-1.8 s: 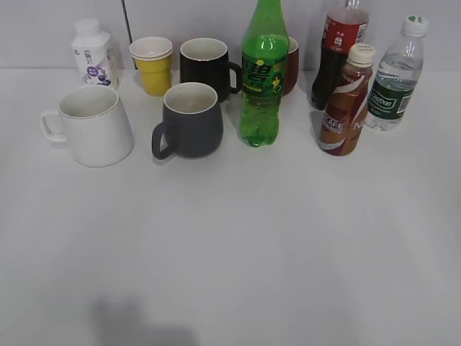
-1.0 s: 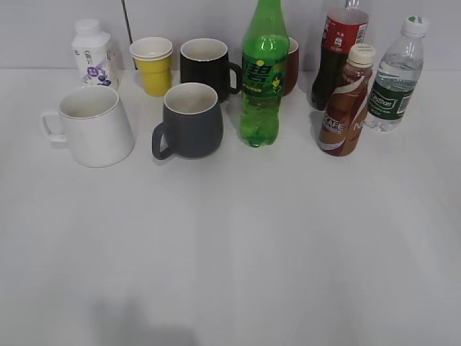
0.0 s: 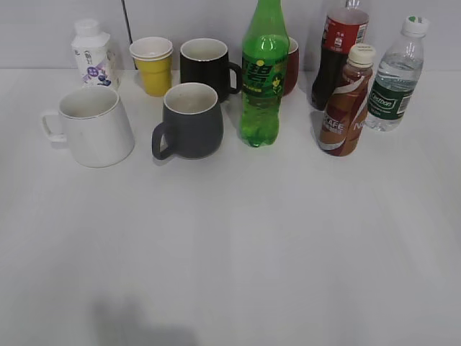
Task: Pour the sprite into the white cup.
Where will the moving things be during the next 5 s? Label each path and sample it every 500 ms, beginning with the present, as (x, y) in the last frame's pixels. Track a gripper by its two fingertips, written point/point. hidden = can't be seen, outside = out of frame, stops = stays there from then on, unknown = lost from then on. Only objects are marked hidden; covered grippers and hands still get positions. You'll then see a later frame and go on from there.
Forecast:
white mug: (93, 126) (93, 126) (93, 126) (93, 126) (94, 125) (85, 105) (69, 89) (57, 87) (44, 85) (41, 84) (40, 86)
green Sprite bottle: (264, 71) (264, 71) (264, 71) (264, 71) (264, 71) (264, 71) (264, 71) (264, 71) (264, 71) (261, 65) (248, 58)
brown Nescafe bottle: (346, 102) (346, 102) (346, 102) (346, 102) (346, 102) (346, 102) (346, 102) (346, 102) (346, 102) (342, 94) (341, 92)
robot's left gripper: outside outside outside (19, 140)/(44, 142) (47, 110)/(63, 112) (60, 93)/(62, 94) (20, 54)/(23, 55) (13, 52)/(16, 53) (2, 46)/(5, 48) stops
robot's right gripper: outside outside outside outside outside outside outside (403, 39)/(448, 15) (281, 131)/(312, 116) (251, 98)/(280, 89) (237, 87)/(254, 82)

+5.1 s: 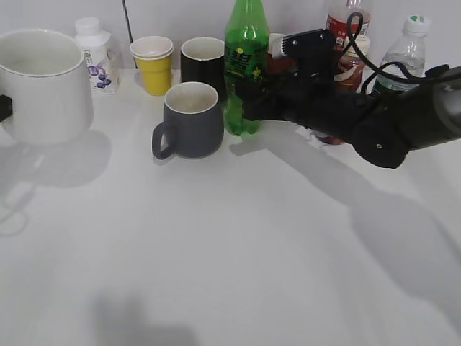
white mug: (40, 86) (85, 110) (127, 131) (138, 129) (139, 126) (140, 125) (148, 129) (151, 132) (151, 133) (153, 129) (113, 92)
green Sprite bottle: (246, 57) (256, 25) (259, 4) (240, 20) (236, 23) (238, 22) (243, 17) (243, 8) (242, 7) (241, 9) (249, 12)
robot's left gripper: outside/(2, 48) (34, 66)/(36, 68) (103, 83)/(106, 84) (109, 77)/(111, 78) (109, 83)/(112, 85) (112, 79)/(114, 81) (119, 82)/(122, 84) (124, 83)/(127, 85) (124, 84)/(127, 85) (124, 82)/(127, 83) (104, 50)/(107, 52)
robot's right gripper: (238, 87)/(254, 82) (255, 64)/(274, 54) (265, 7)/outside (258, 45)/(265, 11) (265, 36)/(269, 1) (268, 31)/outside (277, 17)/outside outside outside (275, 5)/outside (257, 40)/(270, 11)

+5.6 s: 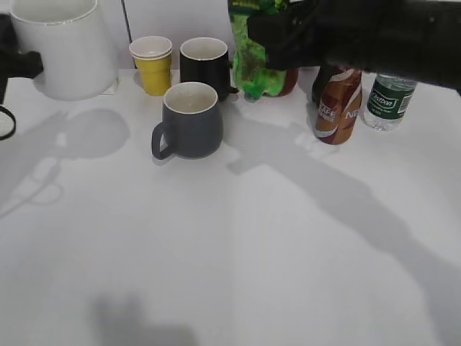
white mug: (62, 45) (88, 126) (91, 130) (84, 134) stops
green Sprite bottle: (258, 16) (260, 16) (260, 17) (259, 34) (265, 45) (293, 78) (279, 83) (285, 92) stops
robot's left gripper: (17, 16)/(20, 17) (53, 109)/(56, 109) (49, 121)/(62, 124) (30, 142)/(48, 144) (24, 142)/(45, 145) (0, 131)/(23, 135) outside/(6, 109) outside/(7, 112) outside/(5, 108) outside outside
robot's right gripper: (252, 24)/(274, 14) (254, 28)/(275, 20) (254, 28)/(275, 20) (251, 59)/(271, 52) (261, 56)/(281, 51) (282, 110)/(301, 107) (272, 115)/(290, 107) (275, 131)/(299, 119) (270, 120)/(306, 103) (317, 31)/(367, 7) outside

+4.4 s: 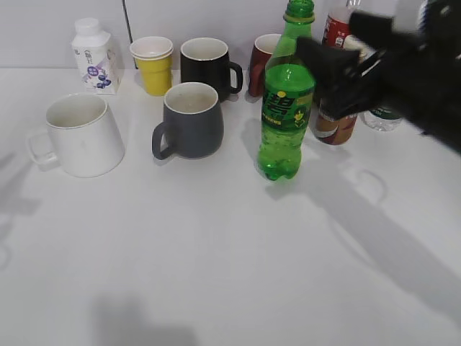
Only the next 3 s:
robot's right gripper: (305, 43)/(352, 21) outside outside stops

